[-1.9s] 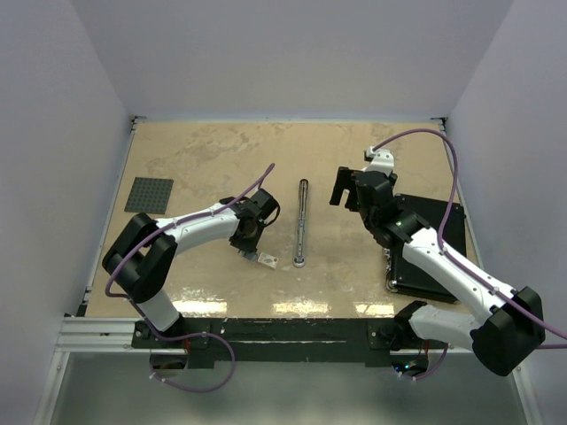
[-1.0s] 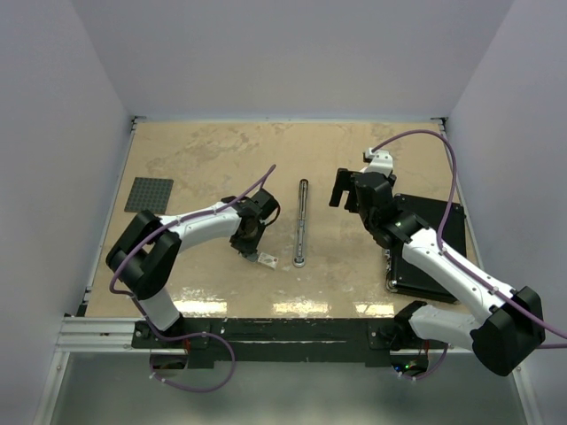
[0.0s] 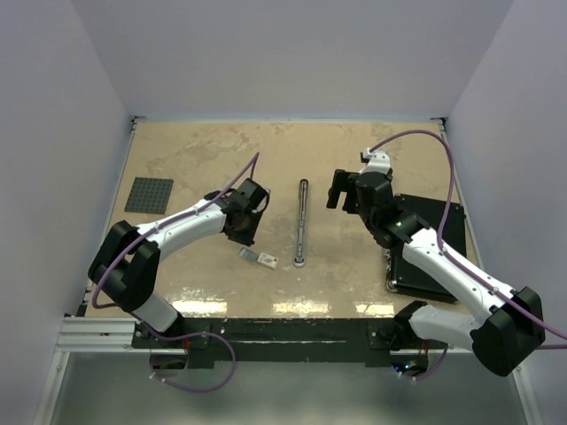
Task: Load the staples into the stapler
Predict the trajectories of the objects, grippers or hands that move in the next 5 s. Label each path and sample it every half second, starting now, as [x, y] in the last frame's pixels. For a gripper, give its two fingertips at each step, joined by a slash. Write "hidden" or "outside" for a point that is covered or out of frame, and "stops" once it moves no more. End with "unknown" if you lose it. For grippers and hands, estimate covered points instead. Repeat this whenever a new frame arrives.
small staple strip: [248, 254] [248, 254] [248, 254] [248, 254] [248, 254] [248, 254] [248, 254] [248, 254] [249, 253] [270, 239] [292, 222]
robot's left gripper: [244, 243]/[249, 244] [243, 250]/[248, 252] [245, 251]/[246, 252] [242, 248]/[242, 248] [243, 242]/[246, 243] [241, 247]/[247, 250] [241, 248]/[246, 250] [241, 250]/[246, 252] [242, 250]/[244, 251] [256, 223]/[258, 223] [292, 217]/[293, 216]
robot's right gripper: [331, 191]/[362, 193] [330, 191]/[361, 193] [330, 191]/[361, 193] [329, 192]/[360, 193] [329, 192]/[360, 193] [329, 192]/[360, 193] [329, 192]/[360, 193] [329, 192]/[360, 193] [330, 192]/[360, 193] [318, 193]/[346, 192] [304, 212]/[326, 209]

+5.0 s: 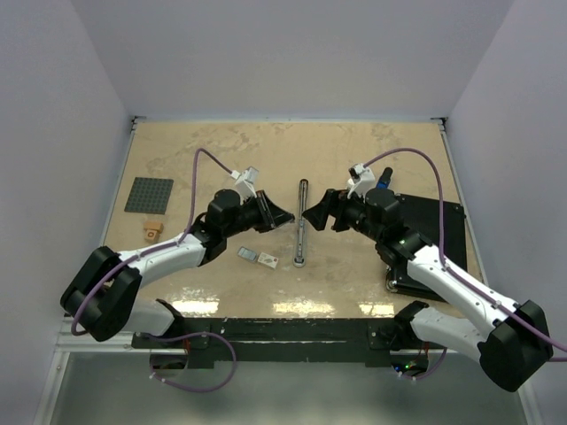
small staple strip: [292, 221] [301, 216] [300, 219] [284, 247] [284, 247] hidden hidden hidden hidden hidden hidden
robot's left gripper: [292, 217]/[293, 216] [302, 211]/[304, 210] [304, 211]/[306, 210] [301, 213]/[304, 212] [276, 227]/[294, 232] [275, 235]/[284, 247] [282, 239]/[286, 248] [282, 242]/[284, 247] [281, 242]/[283, 245] [282, 225]/[285, 227] [301, 228]/[304, 229]
robot's right gripper: [304, 212]/[326, 209] [299, 224]/[316, 219] [296, 219]/[307, 215] [302, 218]/[311, 216] [311, 224]/[329, 222] [331, 215]/[358, 216] [343, 213]/[371, 216] [344, 212]/[372, 215] [345, 211]/[374, 214] [352, 207]/[382, 209] [365, 199]/[396, 203]

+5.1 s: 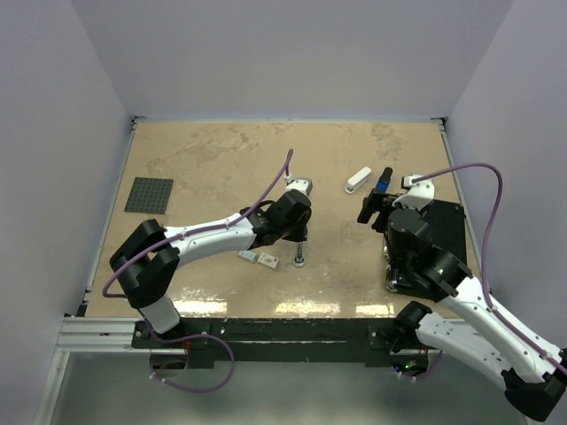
robot's left gripper: [302, 231]/[305, 232] [298, 233]/[302, 233] [301, 232]/[304, 233] [300, 232]/[304, 233] [299, 233]/[302, 233] [301, 230]/[305, 231] [300, 232]/[303, 232] [299, 233]/[303, 233] [300, 233]/[303, 233] [295, 233]/[306, 235] [269, 219]/[297, 221]
robot's right gripper: [365, 198]/[397, 203] [364, 198]/[396, 203] [364, 198]/[396, 203] [364, 198]/[396, 203] [364, 198]/[396, 203] [364, 198]/[396, 203] [364, 198]/[396, 203] [364, 198]/[396, 203] [364, 198]/[396, 203] [364, 198]/[396, 203] [326, 201]/[356, 199]

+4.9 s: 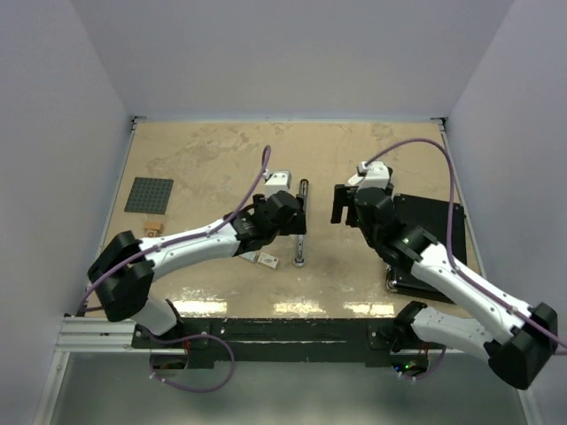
silver and black stapler: [301, 223] [301, 223] [301, 223] [305, 221] [307, 219] [303, 222] [299, 228] stops
robot's left gripper: [276, 219]/[304, 220] [268, 234]/[294, 243] [286, 252]/[309, 262] [295, 254]/[300, 257] [291, 249]/[296, 251] [291, 246]/[296, 248] [291, 245]/[295, 247] [291, 242]/[295, 244] [289, 243]/[293, 245] [287, 239]/[292, 241] [281, 240]/[296, 245]
robot's right gripper: [336, 203]/[366, 201] [301, 187]/[327, 187] [298, 192]/[317, 193] [305, 190]/[313, 191] [316, 184]/[323, 186] [309, 189]/[317, 190] [303, 203]/[315, 204] [298, 214]/[315, 214] [294, 220]/[314, 219] [294, 231]/[315, 229] [295, 225]/[316, 224]

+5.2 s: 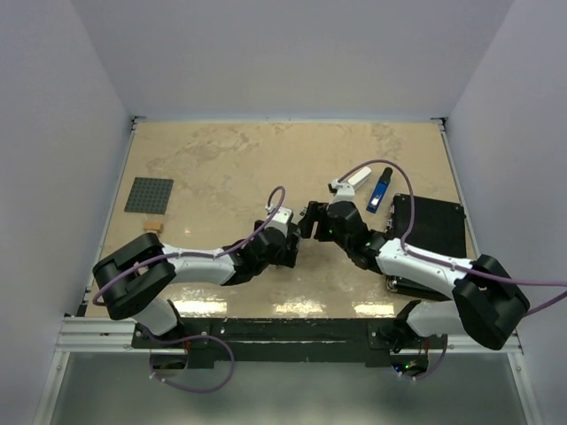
silver and black stapler: [296, 228] [295, 227] [295, 226] [295, 224] [296, 222] [296, 220] [289, 213] [275, 196] [273, 190] stops
robot's left gripper: [274, 241]/[297, 249] [279, 224]/[301, 232] [284, 235]/[292, 239] [288, 234]/[296, 238] [281, 228]/[294, 234] [260, 201]/[285, 209] [190, 188]/[224, 188] [184, 189]/[218, 189] [185, 187]/[219, 187] [185, 187]/[220, 187] [195, 184]/[229, 188]
robot's right gripper: [299, 223]/[321, 223] [319, 214]/[343, 218] [324, 215]/[348, 219] [324, 217]/[347, 222] [322, 222]/[345, 227] [310, 230]/[329, 230] [290, 230]/[303, 229] [279, 190]/[296, 188] [352, 162]/[378, 169] [374, 181]/[394, 189] [378, 185]/[385, 187]

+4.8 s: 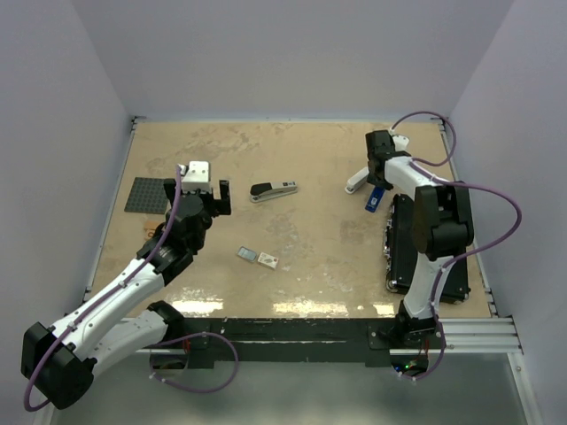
blue and black stapler: [378, 189] [351, 189] [317, 204] [305, 222] [304, 223] [302, 226] [300, 228] [298, 228] [295, 227] [293, 224] [298, 216]
robot's left gripper: [189, 186]/[223, 187] [218, 184]/[249, 196] [262, 201]/[277, 232] [286, 206]/[290, 238] [293, 215]/[294, 240] [296, 222]/[297, 235] [291, 226]/[293, 238] [290, 225]/[292, 238] [287, 223]/[290, 236] [279, 221]/[283, 233] [258, 224]/[264, 233]
robot's right gripper: [380, 183]/[387, 185] [350, 182]/[358, 182] [317, 203]/[321, 196] [309, 222]/[311, 213] [310, 224]/[311, 215] [309, 229]/[310, 218] [296, 231]/[297, 210] [286, 230]/[286, 216] [286, 229]/[287, 215] [293, 220]/[293, 209] [328, 196]/[332, 185]

